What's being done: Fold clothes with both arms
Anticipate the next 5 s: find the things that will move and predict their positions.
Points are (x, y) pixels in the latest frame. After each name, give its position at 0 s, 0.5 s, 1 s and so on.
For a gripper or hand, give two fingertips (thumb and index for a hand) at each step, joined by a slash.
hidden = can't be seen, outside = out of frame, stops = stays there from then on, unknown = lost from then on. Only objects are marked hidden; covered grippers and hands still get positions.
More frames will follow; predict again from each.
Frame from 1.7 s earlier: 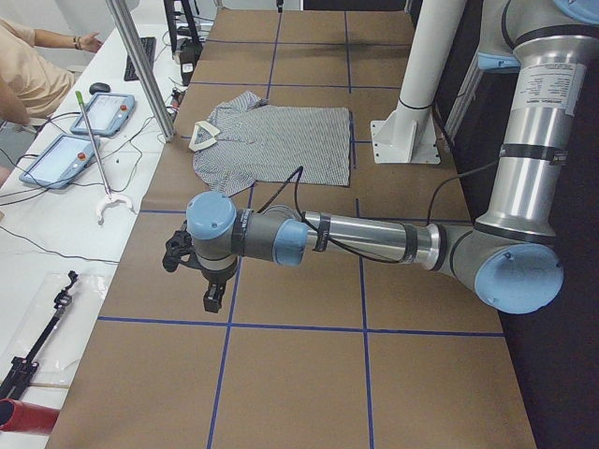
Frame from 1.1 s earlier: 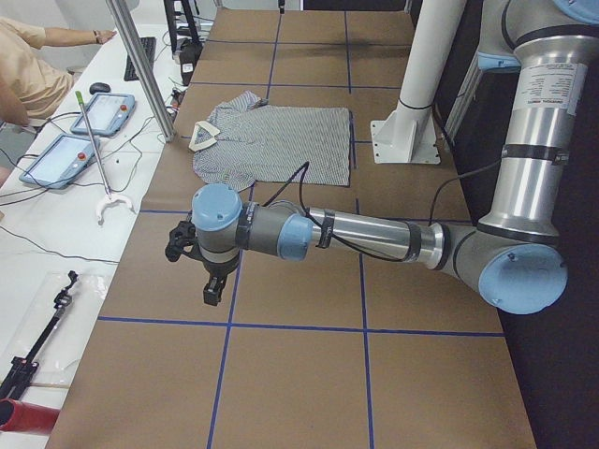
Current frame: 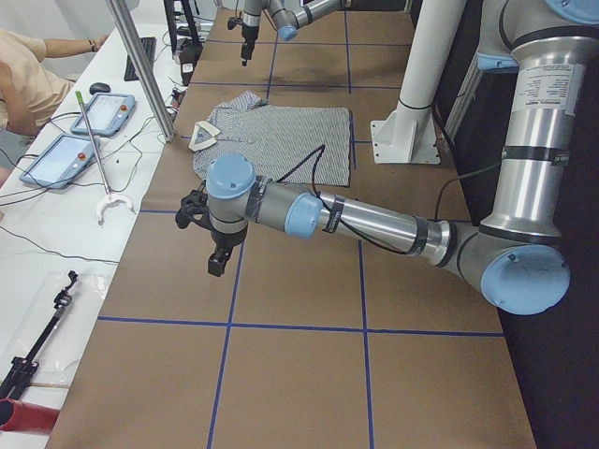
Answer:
hand on the left: outside outside (56, 67)/(64, 73) (50, 65)/(58, 69) (39, 61)/(48, 63) (33, 57)/(41, 58) (30, 54)/(39, 54) (27, 51)/(35, 50) (24, 47)/(31, 46) stops
hand on the right: (105, 37)/(111, 39) (91, 51)/(97, 56) (76, 66)/(83, 73) (61, 68)/(64, 73) (46, 60)/(40, 57) (40, 56)/(32, 51) (40, 56)/(33, 51) (36, 55)/(29, 51) (31, 55)/(26, 51) (30, 53)/(27, 51) (33, 49)/(36, 51)
robot's left gripper: (220, 272)/(235, 242) (220, 265)/(236, 236) (221, 263)/(237, 235) (222, 263)/(237, 234) (222, 262)/(238, 233) (222, 261)/(238, 233) (223, 258)/(238, 230) (224, 255)/(239, 226) (227, 248)/(241, 220) (232, 221)/(243, 195) (228, 197)/(234, 176)
robot's right gripper: (246, 67)/(251, 61) (241, 94)/(246, 89) (244, 97)/(247, 93) (244, 96)/(248, 92) (246, 96)/(250, 92) (247, 94)/(247, 94) (246, 98)/(246, 98) (241, 118)/(241, 118) (237, 118)/(237, 117) (228, 112)/(234, 107) (232, 73)/(239, 68)

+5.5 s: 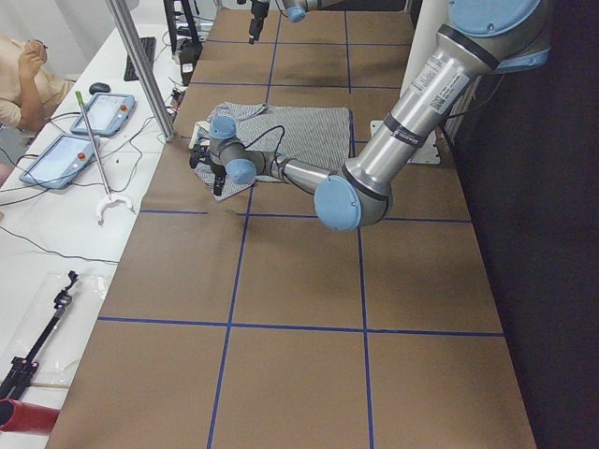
hand on the left: (25, 49)/(33, 44) (32, 56)/(40, 55) (38, 64)/(46, 66) (39, 65)/(47, 68) (38, 65)/(47, 67) (37, 65)/(47, 66) (37, 64)/(46, 65) (36, 64)/(46, 65) stops
hand on the right: (36, 46)/(45, 51) (42, 56)/(50, 62) (48, 65)/(54, 73) (48, 67)/(55, 76) (48, 67)/(55, 76) (48, 67)/(54, 77) (47, 66)/(52, 76) stops
robot's left gripper: (219, 196)/(224, 179) (218, 201)/(221, 188) (218, 204)/(220, 192) (219, 203)/(222, 192) (219, 203)/(221, 196) (219, 189)/(219, 189) (227, 162)/(227, 161) (225, 160)/(225, 160) (227, 167)/(228, 161) (237, 168)/(239, 152) (255, 169)/(257, 151)
robot's right gripper: (252, 47)/(257, 44) (259, 46)/(263, 43) (260, 47)/(264, 44) (261, 47)/(265, 44) (261, 46)/(265, 43) (261, 46)/(265, 43) (260, 46)/(264, 43) (260, 46)/(264, 44) (259, 47)/(263, 44) (258, 59)/(266, 58) (304, 88)/(313, 85)

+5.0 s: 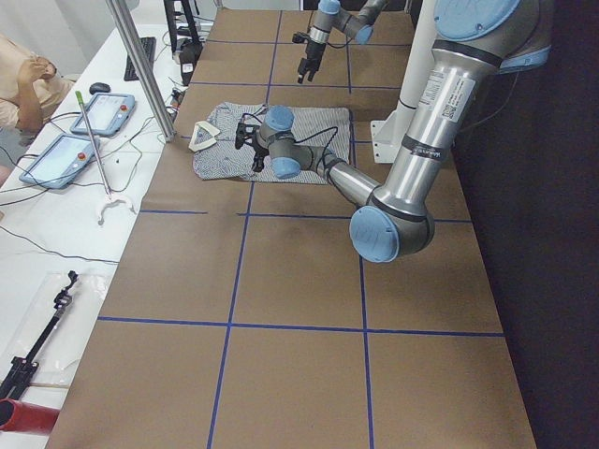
robot's left gripper: (254, 169)/(256, 151) (257, 170)/(259, 152) (257, 170)/(259, 152) (257, 170)/(259, 151) (257, 171)/(259, 152) (259, 165)/(260, 146) (300, 155)/(296, 137) (332, 169)/(327, 153) (343, 182)/(338, 169) (348, 188)/(344, 176) (347, 184)/(346, 182)
robot's right gripper: (301, 87)/(310, 84) (332, 104)/(339, 98) (341, 111)/(348, 105) (342, 113)/(348, 107) (343, 112)/(345, 110) stops

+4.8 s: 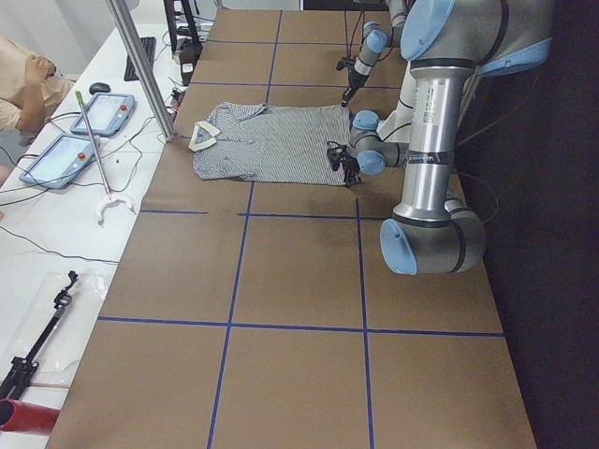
striped polo shirt: (271, 144) (279, 141) (285, 140) (288, 141) (276, 142) (264, 142) (260, 143) stops
robot's left gripper: (348, 188)/(345, 180) (349, 175)/(348, 175) (373, 157)/(373, 157) (362, 156)/(362, 156) (305, 152)/(305, 152) (256, 158)/(256, 158) (234, 162)/(234, 162) (226, 172)/(226, 172) (226, 173)/(226, 173) stops
robot's right gripper: (343, 109)/(343, 108) (344, 106)/(344, 105) (355, 95)/(356, 94) (343, 91)/(343, 91) (299, 99)/(300, 98) (266, 93)/(267, 93) (245, 99)/(246, 99) (242, 104)/(242, 104) (240, 105)/(240, 105) (236, 105)/(236, 104) (233, 103)/(234, 103)

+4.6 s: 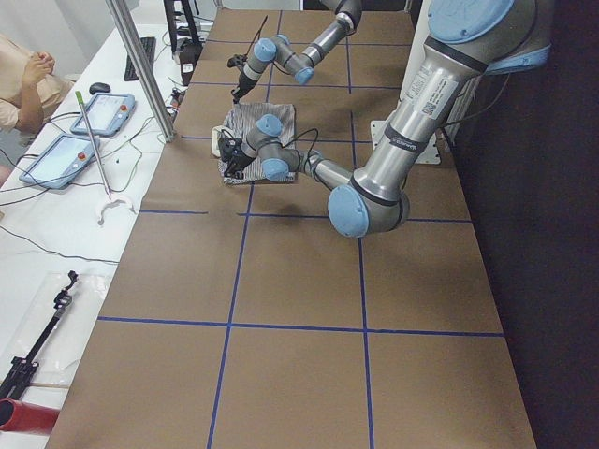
striped polo shirt: (257, 144) (257, 144) (257, 144) (257, 144) (257, 144) (257, 144) (257, 144) (257, 144) (257, 144) (257, 144) (267, 137)
robot's left gripper: (226, 177)/(226, 175) (227, 177)/(226, 175) (227, 177)/(226, 173) (227, 172)/(226, 168) (228, 163)/(228, 159) stops
robot's right gripper: (236, 104)/(236, 104) (233, 103)/(234, 103) (234, 104)/(236, 103) (233, 105)/(240, 101) (264, 98)/(271, 95) (283, 101)/(290, 98) (286, 106)/(293, 102) (290, 110)/(296, 106) (292, 111)/(296, 108) (293, 110)/(294, 109) (304, 98)/(304, 98)

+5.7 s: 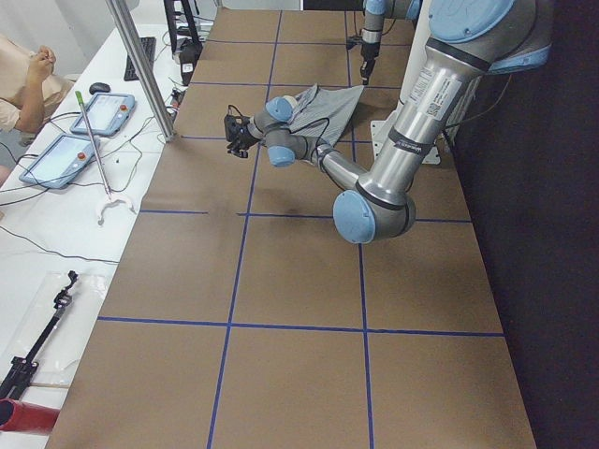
striped polo shirt: (314, 119) (324, 117) (328, 117) (328, 117) (328, 117) (328, 117) (326, 118) (321, 122) (315, 127) (306, 133) (279, 149)
hand on the right: (41, 50)/(49, 50) (39, 49)/(45, 47) (40, 48)/(44, 44) (42, 49)/(46, 44) (42, 54)/(48, 52) (43, 56)/(50, 59) (44, 58)/(51, 64) stops
robot's left gripper: (230, 153)/(229, 149) (250, 137)/(249, 132) (295, 135)/(293, 130) (327, 152)/(324, 145) (333, 157)/(329, 149) (333, 160)/(328, 152) (332, 160)/(328, 153) (330, 155)/(329, 154) (315, 153)/(315, 153) (270, 157)/(270, 156) (213, 158)/(213, 158)
robot's right gripper: (366, 87)/(366, 87) (381, 87)/(383, 85) (340, 81)/(348, 77) (310, 81)/(319, 76) stops

